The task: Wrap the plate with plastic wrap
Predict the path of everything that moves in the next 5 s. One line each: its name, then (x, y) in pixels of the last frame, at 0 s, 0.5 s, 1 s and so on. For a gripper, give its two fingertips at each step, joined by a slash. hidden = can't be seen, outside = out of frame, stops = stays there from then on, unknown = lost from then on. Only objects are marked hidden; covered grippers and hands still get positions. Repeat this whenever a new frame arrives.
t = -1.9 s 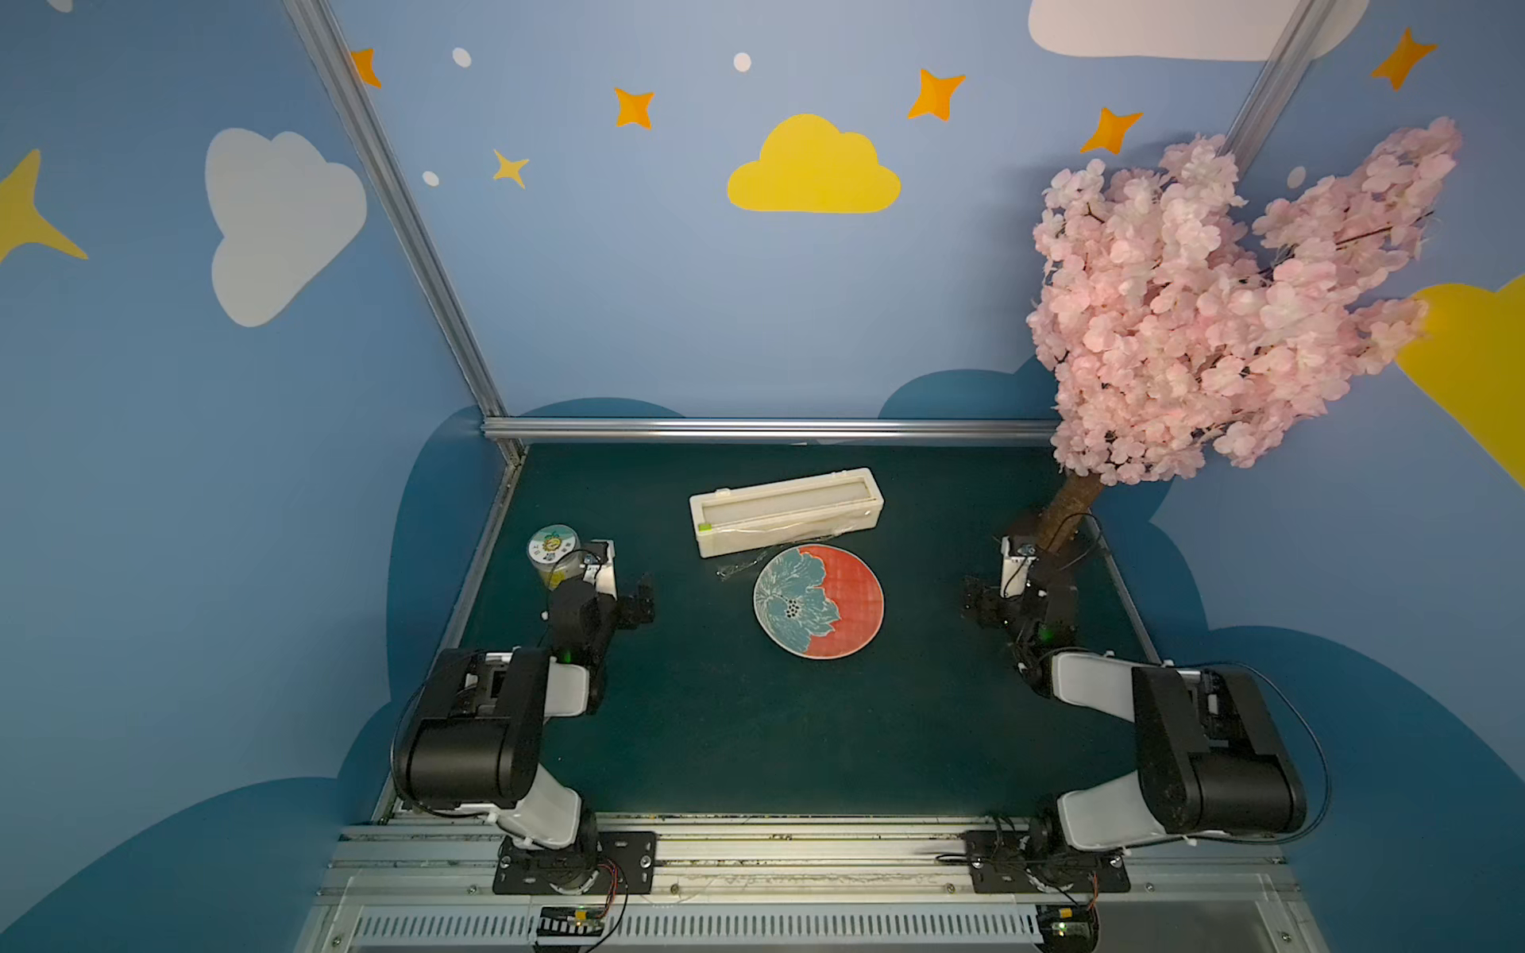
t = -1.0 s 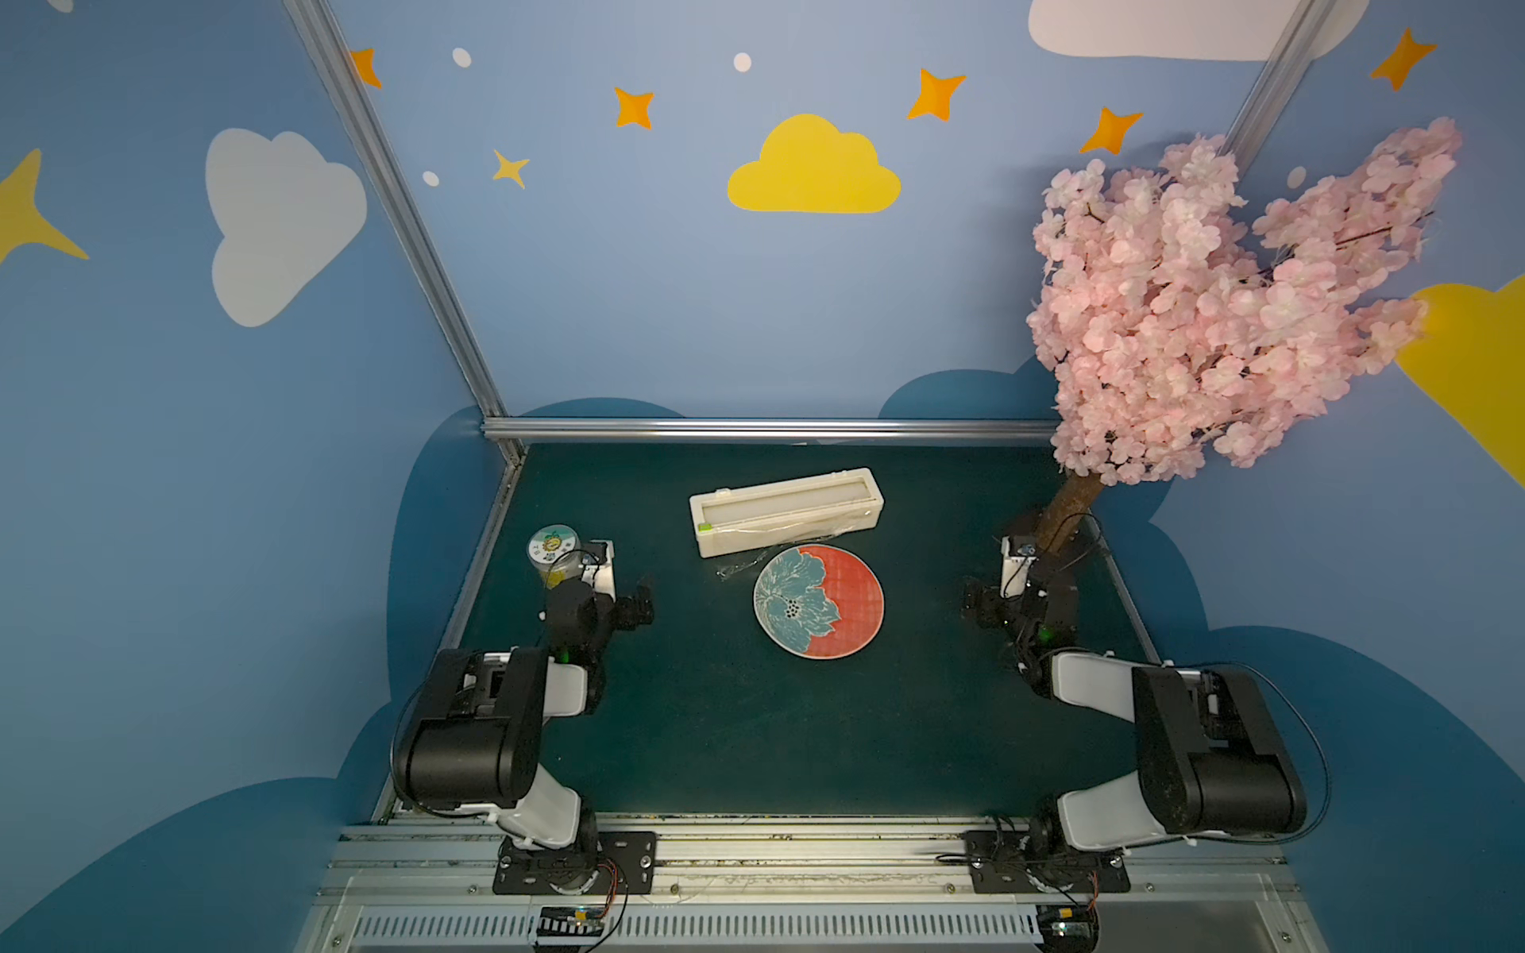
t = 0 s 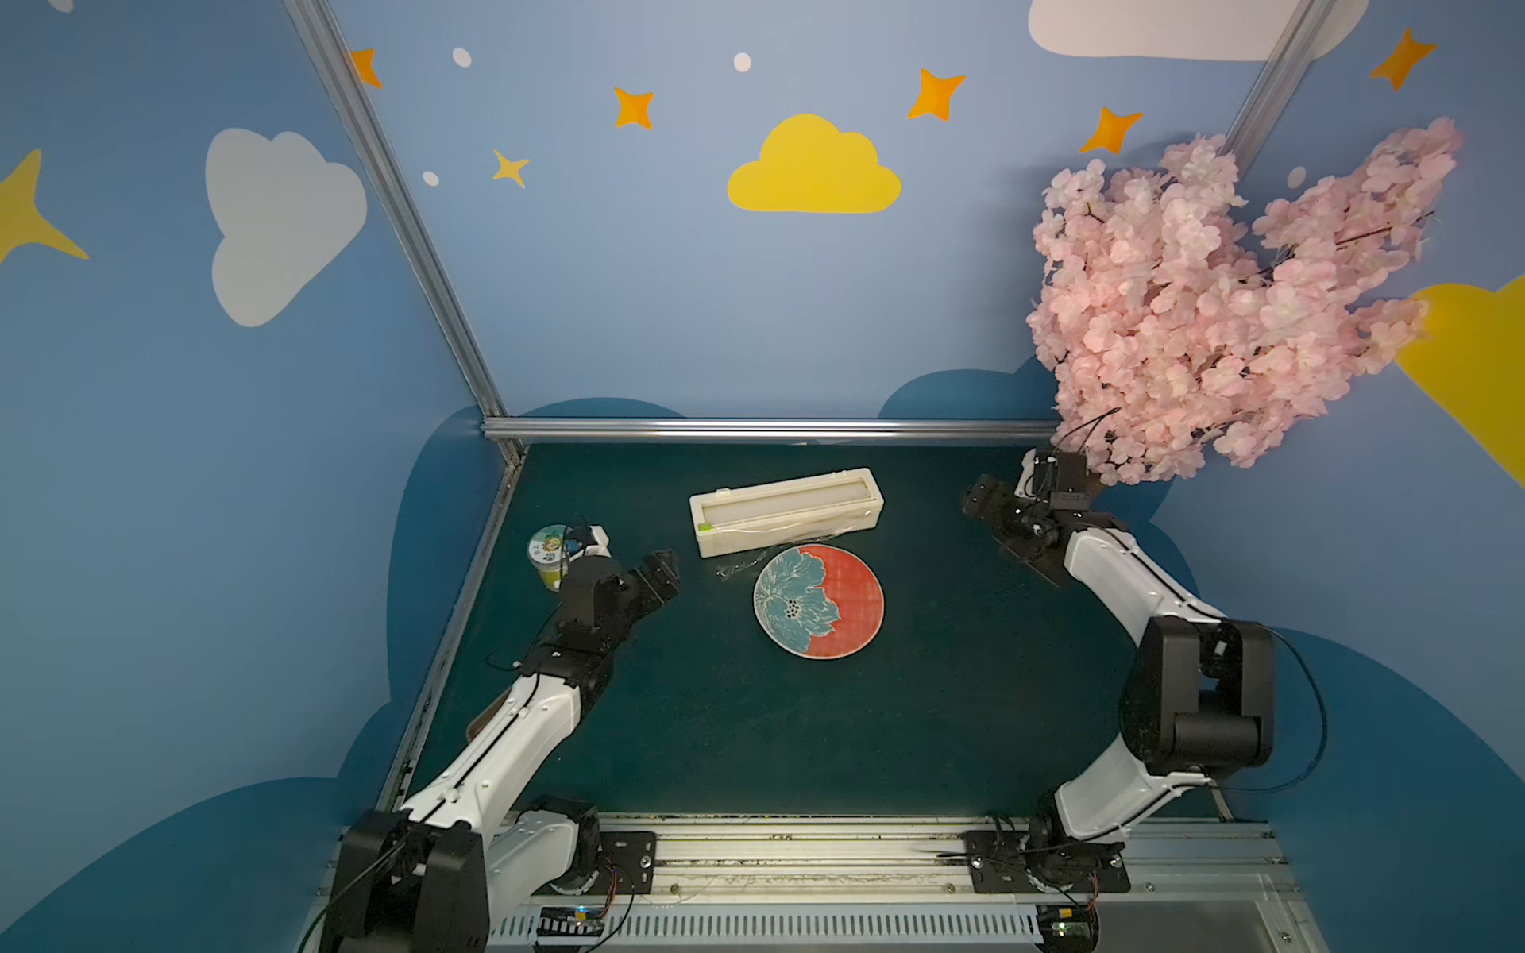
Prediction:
robot's left gripper: (628, 580)/(670, 554) (673, 542)/(711, 518) (699, 522)/(735, 502) (714, 504)/(750, 487) (715, 525)/(750, 504) (716, 512)/(748, 490) (722, 505)/(750, 483) (713, 510)/(745, 489) (699, 539)/(721, 528) (723, 567)/(738, 555) (731, 547)/(744, 537)
robot's right gripper: (964, 493)/(1008, 517) (877, 492)/(910, 513) (851, 494)/(881, 512) (855, 507)/(890, 520) (863, 464)/(899, 478) (857, 495)/(890, 510) (859, 503)/(893, 519) (866, 503)/(900, 519) (883, 528)/(900, 536) (865, 546)/(881, 553) (857, 548)/(872, 555)

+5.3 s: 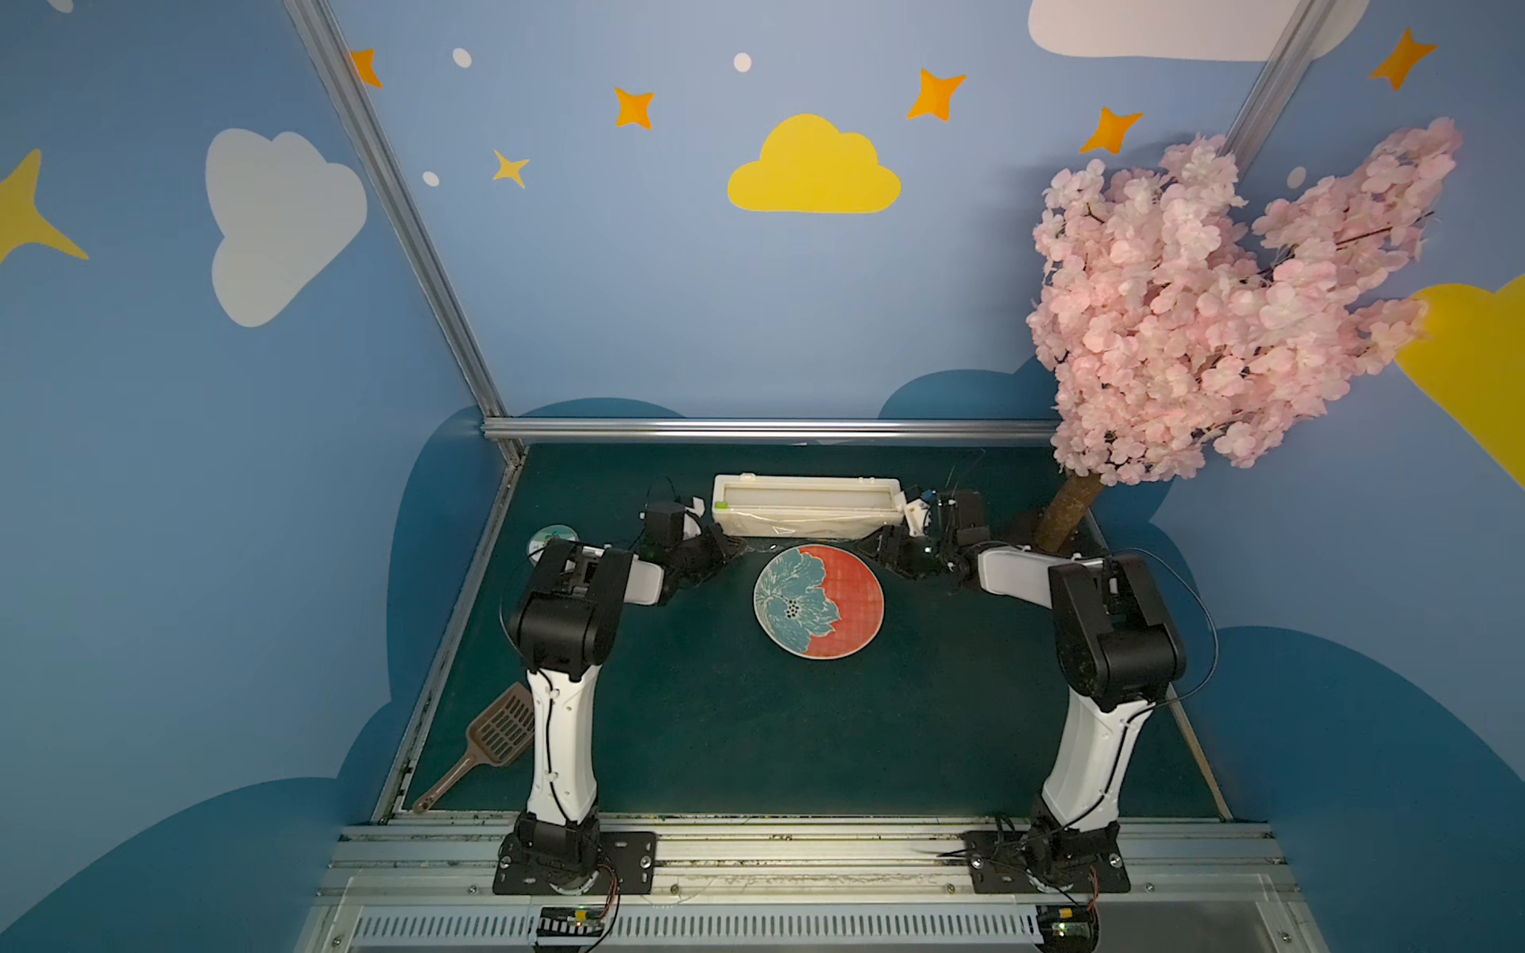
clear plastic wrap: (805, 534) (808, 519) (810, 515) (811, 517) (812, 515) (810, 495) (810, 466) (810, 458) (811, 463) (815, 491) (821, 557)
robot's left gripper: (743, 542)/(743, 542) (764, 502)/(764, 502) (766, 489)/(766, 489) (767, 489)/(767, 489) (767, 489)/(767, 489) (747, 479)/(747, 479) (734, 436)/(734, 436) (733, 432)/(733, 431) (732, 422)/(733, 422) (748, 482)/(748, 482) (761, 605)/(761, 605)
robot's right gripper: (855, 546)/(873, 554) (855, 533)/(874, 549) (851, 518)/(865, 538) (850, 529)/(862, 548) (861, 542)/(861, 542) (875, 485)/(875, 485) (882, 441)/(882, 441) (886, 437)/(886, 437) (896, 428)/(896, 428) (905, 483)/(905, 483) (912, 583)/(912, 583)

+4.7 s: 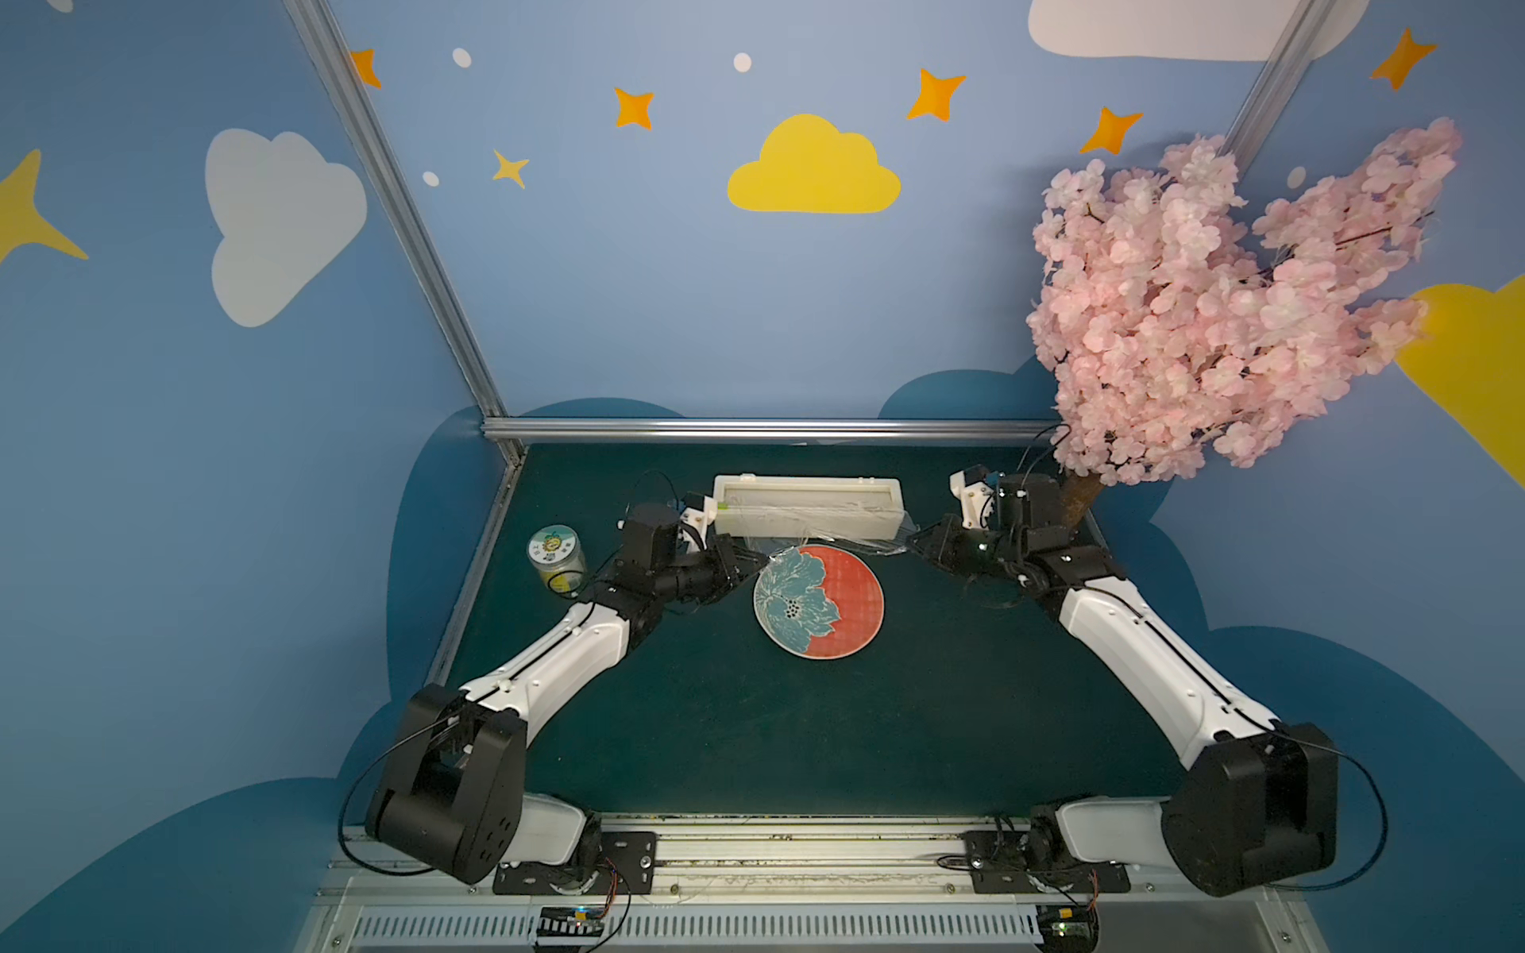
clear plastic wrap: (820, 529) (822, 581) (822, 591) stops
robot's left gripper: (763, 557)/(763, 557) (751, 636)/(751, 636) (746, 649)/(746, 649) (743, 665)/(743, 665) (741, 673)/(741, 673) (740, 656)/(740, 656) (745, 639)/(745, 639) (753, 628)/(755, 626) (720, 633)/(740, 621) (762, 629)/(773, 619) (772, 627)/(776, 622)
robot's right gripper: (909, 538)/(909, 538) (911, 614)/(911, 614) (905, 632)/(905, 632) (901, 650)/(901, 650) (901, 658)/(901, 658) (897, 655)/(897, 655) (886, 634)/(886, 634) (883, 628)/(884, 628) (895, 621)/(917, 633) (863, 624)/(882, 642) (852, 618)/(860, 630)

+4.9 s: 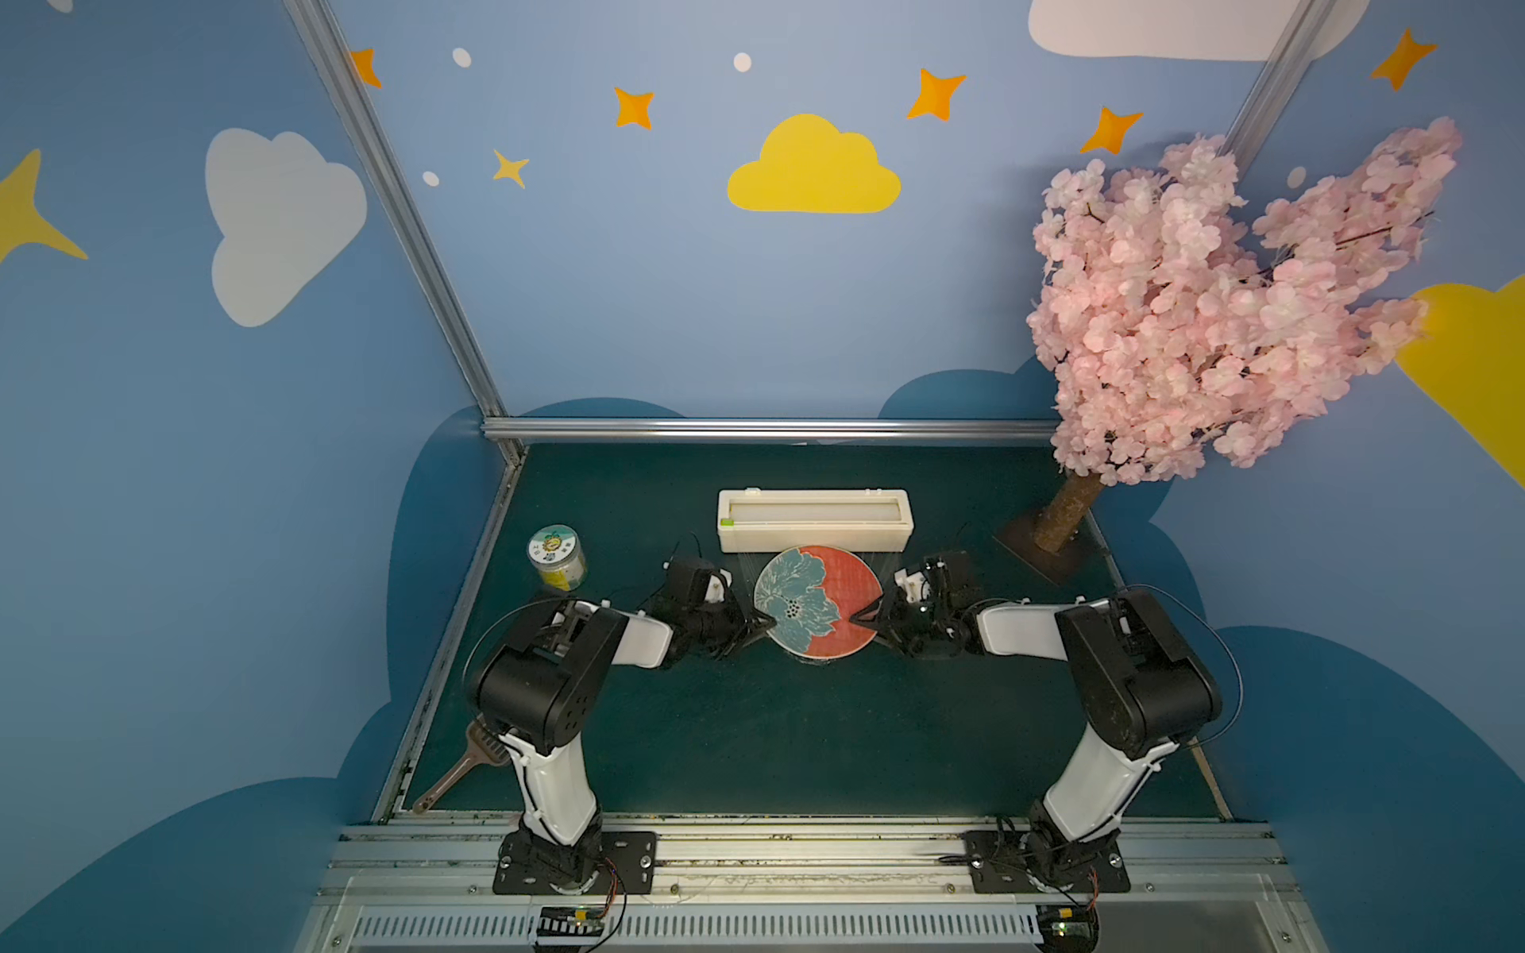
robot's left gripper: (771, 626)/(775, 622) (779, 626)/(780, 623) (775, 633)/(780, 626) (765, 641)/(779, 623) (758, 630)/(766, 623) (763, 627)/(769, 621) (755, 633)/(766, 624) (706, 546)/(725, 535) (723, 524)/(744, 514) stops
robot's right gripper: (852, 618)/(862, 630) (848, 621)/(854, 628) (849, 625)/(855, 633) (862, 619)/(878, 636) (876, 611)/(887, 622) (861, 604)/(871, 615) (869, 607)/(883, 621) (887, 542)/(916, 557) (882, 508)/(912, 521) stops

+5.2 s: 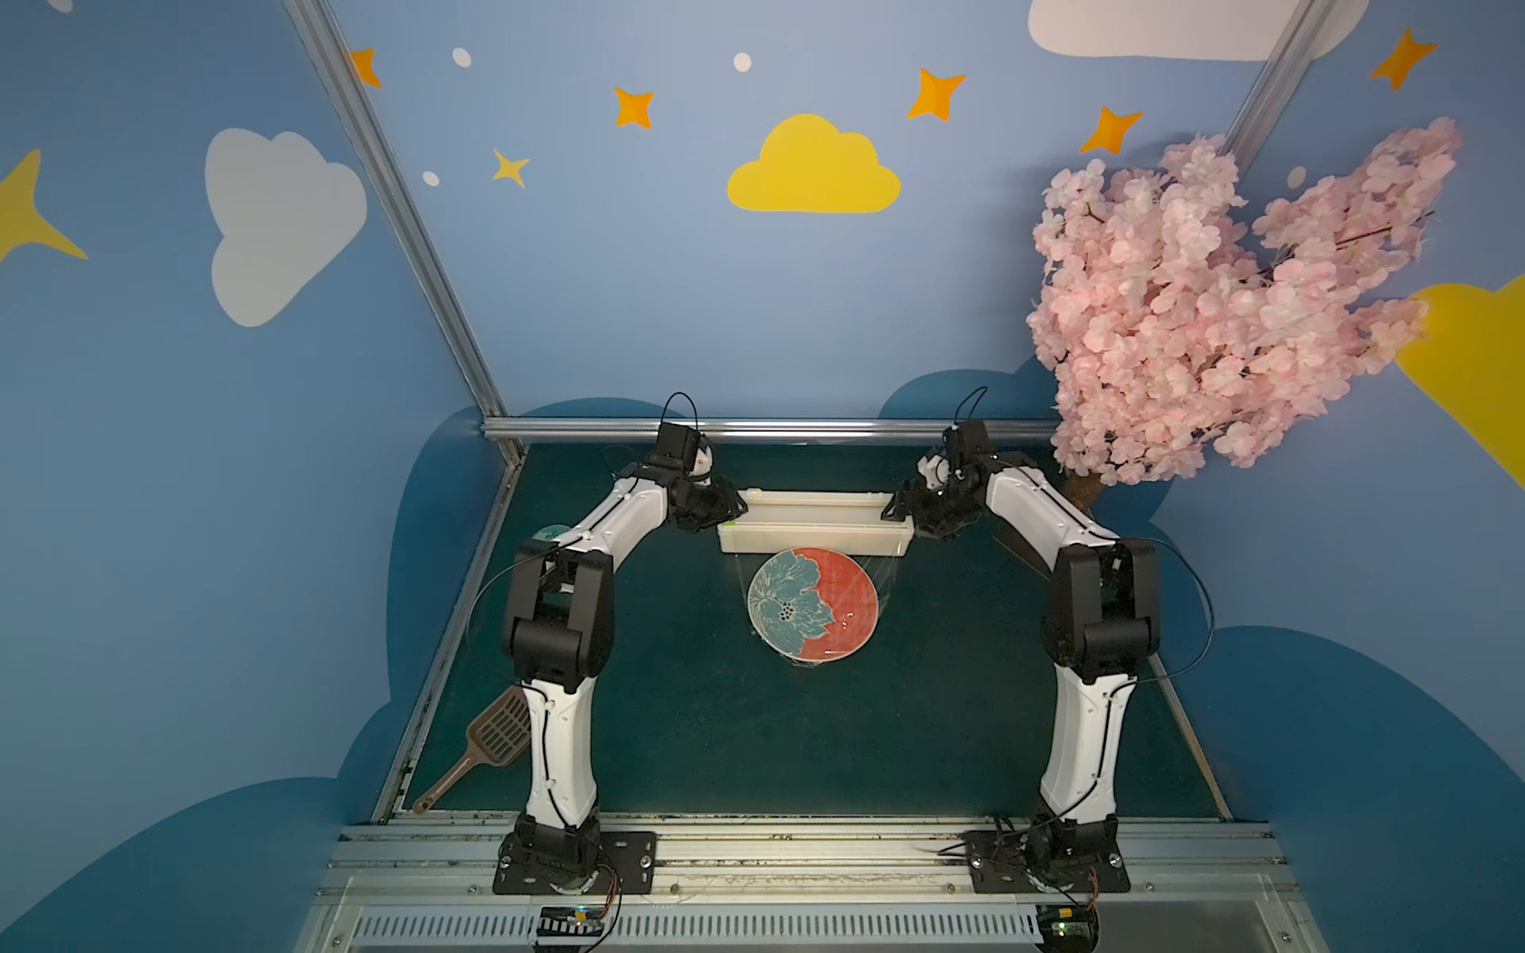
green slide cutter: (727, 522) (734, 522) (747, 522) (771, 522) (797, 522) (804, 522) (798, 522) (798, 522) hidden hidden hidden
robot's left gripper: (721, 516)/(745, 508) (728, 515)/(751, 508) (738, 517)/(761, 508) (758, 515)/(780, 507) (793, 517)/(815, 509) (783, 517)/(806, 509) (703, 529)/(726, 518) stops
robot's right gripper: (882, 515)/(912, 529) (882, 516)/(911, 530) (882, 516)/(910, 531) (881, 517)/(909, 532) (880, 518)/(907, 533) (878, 523)/(907, 535) (814, 499)/(851, 496) (793, 510)/(829, 502) (791, 516)/(825, 505) (801, 514)/(836, 502) (833, 517)/(869, 505)

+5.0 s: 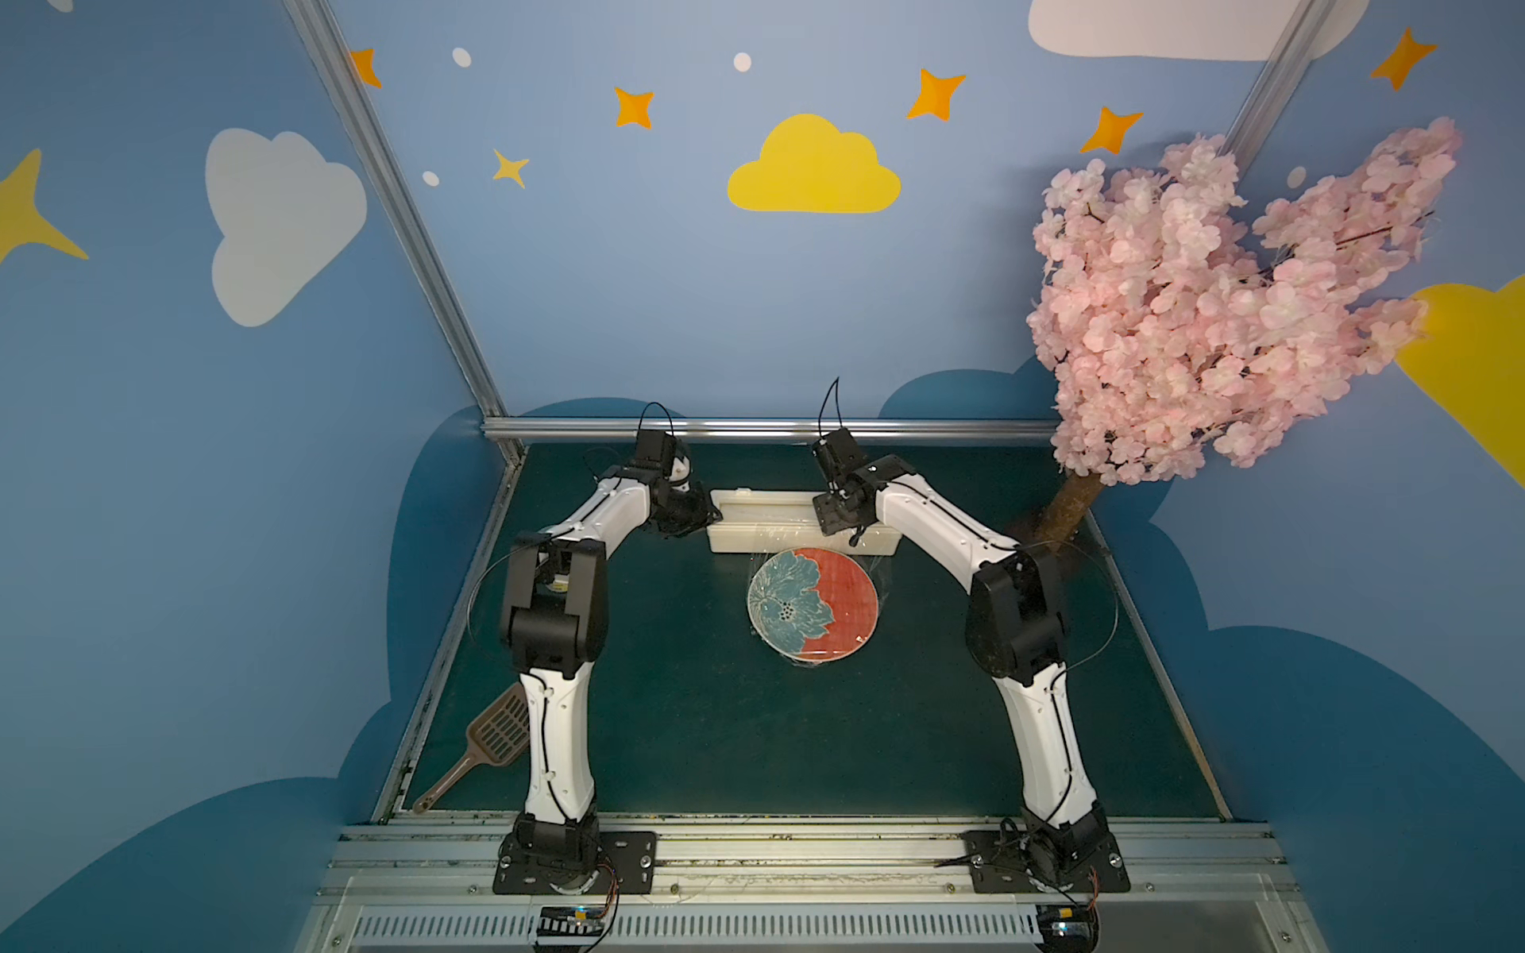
robot's left gripper: (705, 523)/(716, 517) (705, 522)/(715, 518) (705, 523)/(715, 518) (699, 529)/(719, 518) (721, 534)/(741, 520) (736, 518)/(754, 504) (733, 531)/(748, 521) (765, 535)/(783, 530) (759, 539)/(772, 536) (767, 551)/(767, 551) (763, 535)/(763, 535)
robot's right gripper: (833, 517)/(869, 505) (854, 516)/(890, 507) (893, 519)/(932, 514) (891, 521)/(930, 521) (869, 542)/(901, 552) (865, 517)/(893, 530) (873, 525)/(901, 538) (892, 554)/(918, 569) (886, 557)/(900, 565) (872, 570)/(872, 570) (883, 562)/(897, 568)

